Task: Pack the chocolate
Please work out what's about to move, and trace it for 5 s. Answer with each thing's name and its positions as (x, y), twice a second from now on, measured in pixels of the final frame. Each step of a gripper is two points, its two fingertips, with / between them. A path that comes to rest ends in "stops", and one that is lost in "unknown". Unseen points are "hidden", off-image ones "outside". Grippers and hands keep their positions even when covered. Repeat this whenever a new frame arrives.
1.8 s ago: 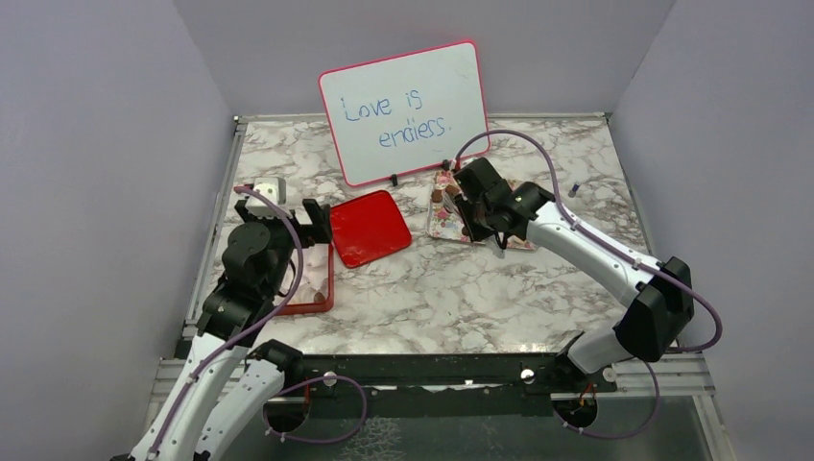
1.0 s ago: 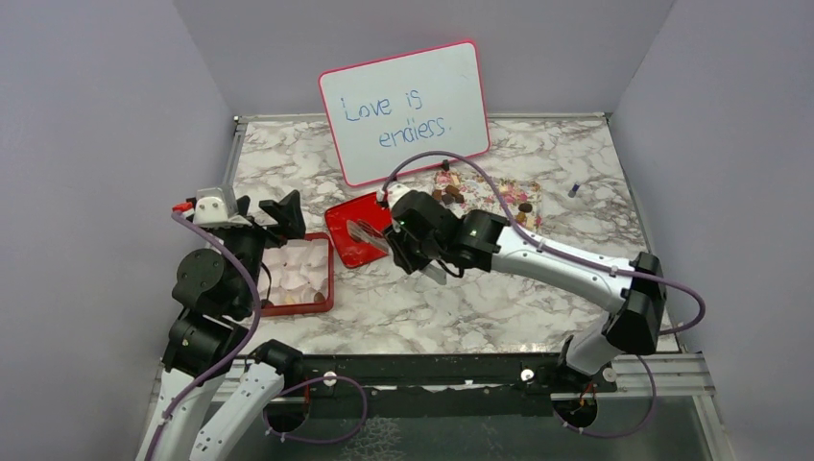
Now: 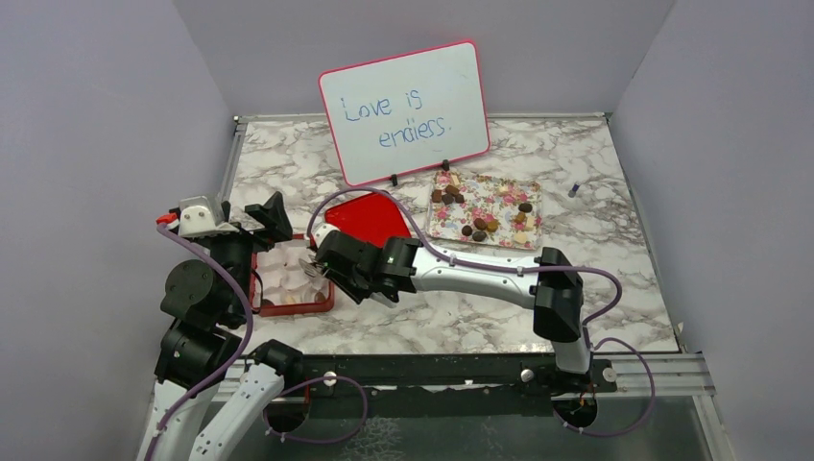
metal tongs: (347, 280) (346, 280) (346, 280) (388, 261) (450, 231) (464, 224) (466, 223) (466, 222) (467, 220) (467, 220) (474, 218)
robot's left gripper: (232, 199)/(280, 191) (232, 199)/(279, 191) (236, 200)/(283, 192) (262, 201)/(307, 198) (299, 211)/(340, 214) stops
robot's right gripper: (350, 290)/(357, 281) (350, 288)/(359, 277) (350, 287)/(359, 275) (384, 264)/(394, 254) (455, 230)/(467, 225) (466, 226)/(478, 222) (464, 228)/(476, 223) (463, 228)/(476, 222) (463, 224)/(477, 218) (465, 223)/(475, 218) (471, 218)/(482, 214)

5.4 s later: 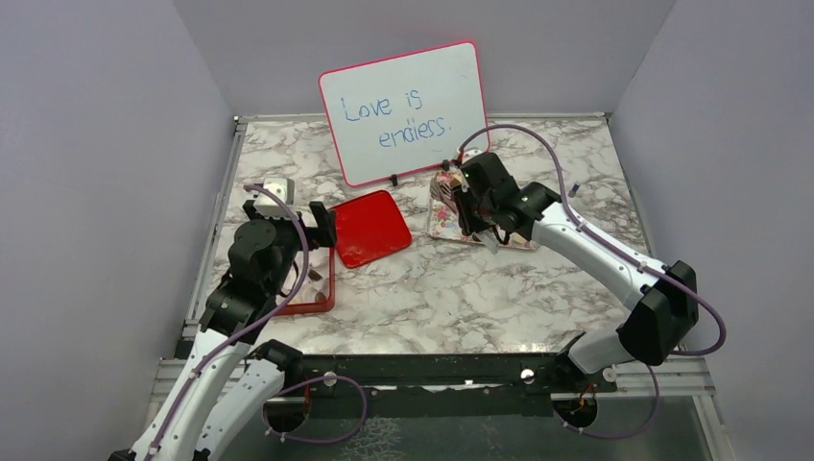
metal tongs: (467, 219) (402, 240) (351, 267) (333, 283) (334, 284) (342, 281) (361, 270) (413, 244) (468, 221) (483, 218) (480, 220)
dark square chocolate: (440, 190) (364, 214) (306, 249) (290, 271) (292, 277) stops
robot's left gripper: (293, 208)/(334, 209) (267, 196)/(310, 191) (257, 195)/(299, 188) (252, 197)/(295, 189) (252, 197)/(294, 189) (254, 198)/(297, 191) (262, 204)/(304, 197) (294, 211)/(334, 209) (303, 213)/(343, 215) stops
robot's right gripper: (462, 222)/(472, 218) (403, 245)/(411, 238) (347, 269)/(354, 261) (335, 296)/(342, 286) (337, 294)/(345, 283) (337, 291)/(346, 280) (356, 278)/(364, 268) (413, 248)/(424, 240) (468, 225)/(480, 221) (479, 222)/(491, 218) (475, 225)/(486, 222)

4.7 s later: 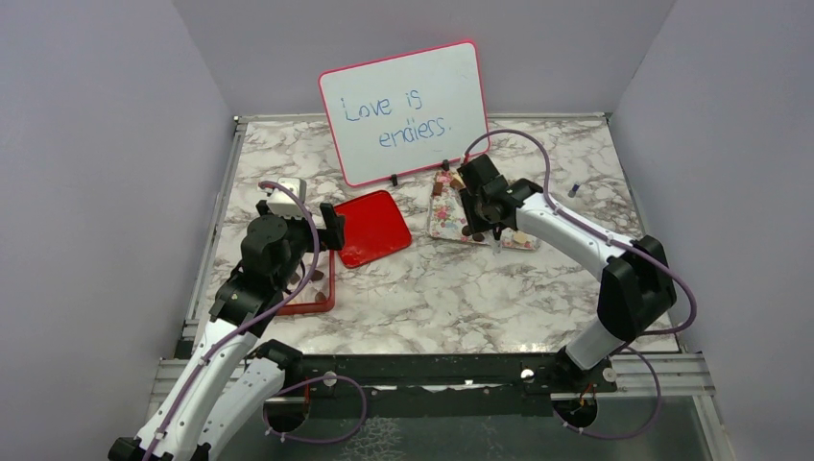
metal tongs: (481, 219) (480, 220) (481, 219) (481, 214) (447, 225) (389, 244) (338, 265) (320, 275) (319, 279) (328, 272) (359, 256)
dark oval chocolate: (463, 196) (463, 196) (463, 195) (458, 186) (412, 195) (344, 218) (288, 247) (270, 262) (268, 271) hidden hidden
robot's left gripper: (304, 212)/(343, 215) (303, 212)/(343, 215) (304, 212)/(344, 215) (304, 212)/(343, 214) (289, 203)/(331, 201) (272, 192)/(315, 188) (258, 189)/(303, 184) (252, 188)/(298, 183) (251, 189)/(298, 185) (259, 193)/(305, 190) (272, 196)/(317, 195)
robot's right gripper: (475, 224)/(488, 220) (475, 224)/(486, 221) (477, 223)/(486, 221) (477, 219)/(486, 216) (447, 229)/(455, 226) (388, 254)/(394, 249) (335, 280)/(341, 274) (318, 287)/(323, 281) (314, 289)/(322, 281) (322, 283)/(329, 276) (357, 260)/(365, 253)

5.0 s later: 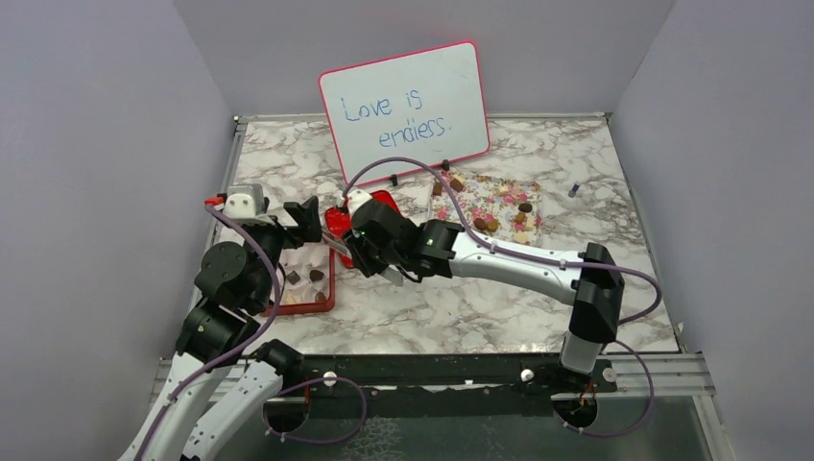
metal tongs: (359, 256) (435, 229) (477, 243) (502, 239) (503, 243) (502, 242) (502, 238) (501, 234) (481, 229) (431, 237) (375, 253)
caramel round chocolate: (491, 225) hidden hidden hidden hidden hidden hidden hidden hidden (397, 213) (336, 236)
robot's left gripper: (272, 196)/(317, 195) (305, 201)/(347, 205) (320, 207)/(360, 214) (321, 208)/(360, 215) (321, 208)/(360, 216) (320, 209)/(360, 216) (320, 208)/(359, 216) (319, 208)/(358, 215) (303, 204)/(345, 207) (285, 200)/(328, 198) (256, 203)/(300, 195)
robot's right gripper: (356, 260)/(364, 253) (431, 234)/(441, 230) (475, 245)/(486, 243) (501, 242)/(513, 240) (499, 247)/(512, 246) (497, 249)/(510, 247) (499, 249)/(510, 247) (498, 240)/(509, 238) (478, 231)/(489, 229) (429, 242)/(438, 238) (375, 261)/(383, 255)

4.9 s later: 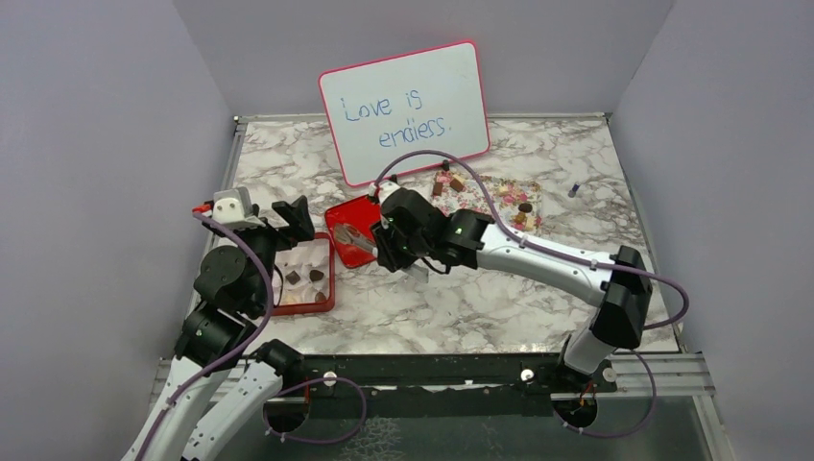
metal tongs: (380, 252) (354, 259) (347, 260) (346, 256) (347, 259) (378, 248) (441, 234) (476, 241) (477, 245) stops
caramel round chocolate: (341, 234) (314, 243) (314, 243) (317, 250) stops
robot's left gripper: (260, 202)/(304, 195) (247, 204)/(290, 194) (245, 206)/(289, 196) (244, 205)/(288, 195) (243, 205)/(288, 195) (278, 203)/(321, 199) (312, 208)/(352, 212) stops
robot's right gripper: (381, 258)/(390, 252) (354, 266)/(362, 259) (349, 268)/(357, 260) (350, 263)/(359, 255) (349, 266)/(359, 257) (376, 253)/(386, 245) (442, 236)/(454, 230) (475, 244)/(488, 239) (477, 250)/(490, 245) stops

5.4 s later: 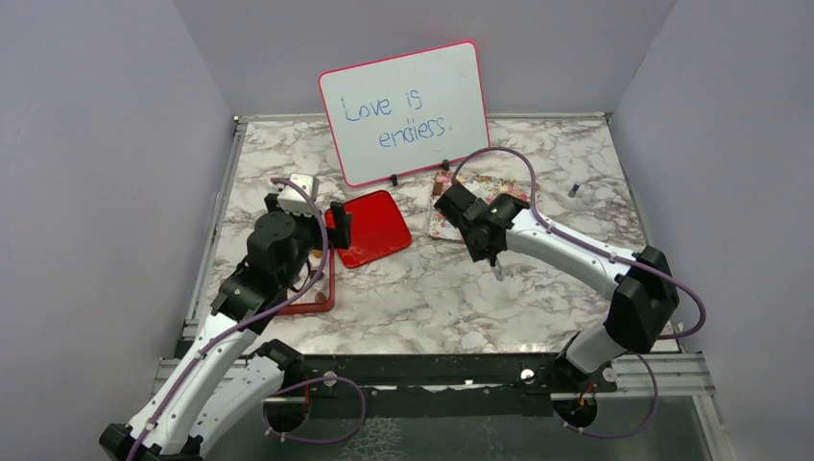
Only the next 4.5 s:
metal tongs: (481, 247) (482, 238) (480, 227) (427, 238) (375, 249) (331, 259) (327, 265) (327, 266) (331, 266) (354, 260)
robot's left gripper: (310, 206)/(350, 213) (308, 204)/(349, 210) (303, 203)/(345, 208) (273, 195)/(319, 196) (244, 194)/(292, 188) (224, 203)/(271, 194) (224, 204)/(271, 194) (231, 204)/(277, 195) (242, 203)/(288, 196) (259, 204)/(304, 200)
robot's right gripper: (483, 250)/(494, 246) (484, 243)/(494, 239) (478, 230)/(488, 227) (443, 227)/(453, 223) (379, 238)/(388, 232) (328, 268)/(336, 261) (327, 274)/(334, 267) (328, 273)/(336, 264) (326, 273)/(336, 264) (344, 266)/(354, 257)

